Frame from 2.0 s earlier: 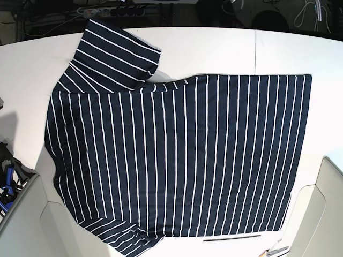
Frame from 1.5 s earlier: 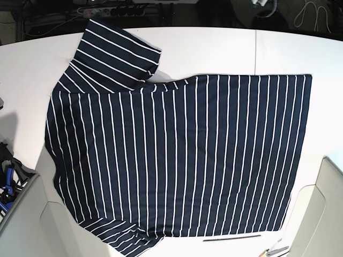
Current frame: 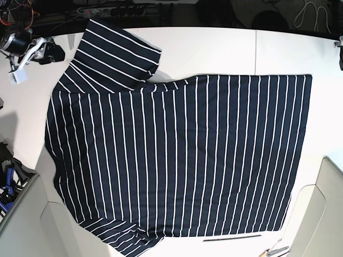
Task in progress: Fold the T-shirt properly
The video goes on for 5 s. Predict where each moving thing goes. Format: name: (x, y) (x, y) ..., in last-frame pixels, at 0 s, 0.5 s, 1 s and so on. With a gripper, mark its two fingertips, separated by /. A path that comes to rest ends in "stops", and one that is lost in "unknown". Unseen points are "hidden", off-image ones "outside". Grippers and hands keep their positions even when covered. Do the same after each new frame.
navy striped T-shirt: (173, 149) (173, 149) (173, 149) (173, 148) (173, 146) (175, 147) (174, 157) (174, 167) (175, 174) stops
robot's left gripper: outside/(338, 70) (336, 88)/(325, 88) (316, 86)/(306, 87) (304, 84)/(294, 84) (299, 82)/(298, 82) (314, 89)/(313, 89) (323, 110)/(322, 110) (308, 145)/(307, 145) (312, 166)/(311, 167) (309, 160)/(301, 163) (330, 145)/(323, 150)
robot's right gripper: (62, 59)/(51, 61) (95, 53)/(85, 54) (101, 53)/(91, 54) (102, 54)/(93, 54) (107, 51)/(107, 51) (97, 47)/(96, 47) (77, 89)/(77, 89) (77, 137)/(77, 136) (82, 167)/(82, 167) (96, 161)/(85, 158) (59, 139)/(51, 134)

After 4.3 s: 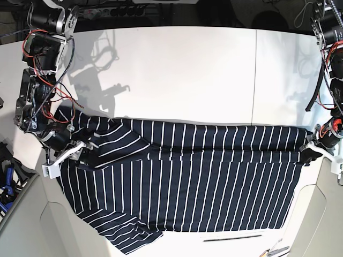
navy striped T-shirt: (175, 177) (175, 177) (175, 177) (175, 177) (175, 176) (178, 162) (176, 139) (173, 129) (171, 124) (168, 120) (168, 120)
robot's left gripper: (306, 162)/(302, 163) (327, 158)/(321, 161) (320, 132)/(312, 138) (310, 136)/(300, 142) (301, 142)/(300, 142) (308, 125)/(308, 125) (315, 97)/(315, 97) (301, 74)/(301, 74) (333, 80)/(326, 81) outside (325, 151)/(314, 153)
robot's right gripper: (95, 165)/(88, 164) (66, 156)/(57, 151) (56, 122)/(46, 116) (71, 130)/(60, 123) (80, 126)/(79, 126) (73, 119)/(72, 119) (65, 88)/(64, 88) (52, 69)/(51, 69) (33, 80)/(23, 76) (14, 146)/(3, 141) (44, 162)/(33, 156)

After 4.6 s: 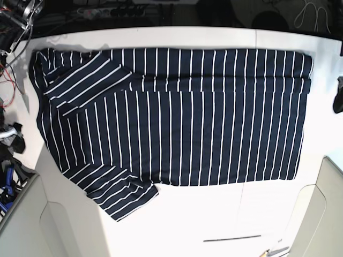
navy striped T-shirt: (168, 120) (168, 120) (168, 120) (168, 120) (168, 120) (168, 114) (168, 107) (169, 101) (168, 98) stops
robot's left gripper: outside/(337, 111) (321, 153)/(310, 156) (301, 152)/(291, 157) (291, 154)/(282, 159) (287, 157)/(285, 158) (305, 163)/(305, 163) (317, 148)/(316, 148) (310, 119)/(309, 119) (309, 116)/(309, 116) stops
robot's right gripper: (21, 152)/(9, 146) (45, 160)/(35, 153) (52, 158)/(42, 151) (70, 162)/(60, 156) (69, 156)/(68, 155) (61, 162)/(60, 161) (59, 144)/(59, 143) (58, 119)/(57, 119) (39, 132)/(30, 128) (61, 159)/(52, 155) (110, 162)/(99, 160)

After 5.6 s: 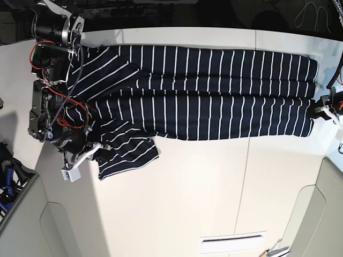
navy striped T-shirt: (168, 97) (183, 87) (187, 82) (190, 77) stops
robot's left gripper: (309, 116)/(309, 116) (325, 119)/(324, 119) (322, 109)/(321, 109) (331, 104)/(331, 104) (330, 93)/(325, 93) outside/(337, 100) (337, 90)/(327, 90) outside/(340, 109) (333, 85)/(324, 88) (334, 77)/(325, 80) (321, 78)/(314, 82)
robot's right gripper: (108, 160)/(107, 160) (86, 134)/(85, 135) (92, 90)/(91, 90) (99, 72)/(98, 73) (101, 73)/(88, 74) (65, 95)/(60, 95) (104, 85)/(103, 85) (99, 80)/(99, 80) (99, 85)/(99, 85) stops

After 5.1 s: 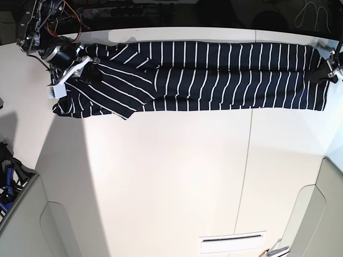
navy striped T-shirt: (188, 78) (189, 82) (188, 86) (172, 87) (157, 83) (159, 82) stops
robot's left gripper: (315, 79)/(312, 81) (317, 98)/(316, 98) (320, 111)/(319, 111) (260, 117)/(259, 116) (208, 93)/(197, 76) (182, 87)/(171, 70) (178, 89)/(167, 68) (171, 92)/(160, 71) (167, 94)/(155, 73) (167, 93)/(155, 73) (168, 85)/(156, 65)
robot's right gripper: (100, 84)/(99, 84) (100, 95)/(99, 95) (100, 98)/(94, 99) (76, 100)/(70, 100) (57, 97)/(45, 96) (80, 80)/(70, 78) (94, 78)/(84, 77) (77, 83)/(68, 83) (93, 97)/(93, 97) (88, 78)/(88, 78) (85, 89)/(78, 89)

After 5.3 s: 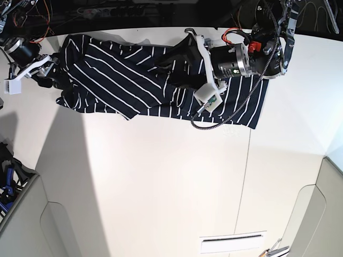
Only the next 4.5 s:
navy striped T-shirt: (161, 81) (158, 81) (154, 80) (119, 82) (126, 101) (151, 95) (151, 94) (151, 94) (153, 91) (165, 85)
robot's left gripper: (169, 80)/(157, 60) (169, 80)/(157, 61) (203, 103)/(189, 87) (229, 104)/(213, 90) (229, 84)/(214, 74) (247, 92)/(234, 85) (265, 93)/(255, 85) (245, 95)/(233, 82) (244, 95)/(233, 82) (239, 90)/(229, 78)
robot's right gripper: (66, 90)/(52, 88) (98, 84)/(85, 83) (96, 81)/(95, 80) (42, 95)/(40, 95) (89, 126)/(87, 127) (209, 72)/(193, 89) (221, 90)/(204, 112) (155, 104)/(155, 104) (185, 64)/(185, 64) (207, 89)/(207, 89)

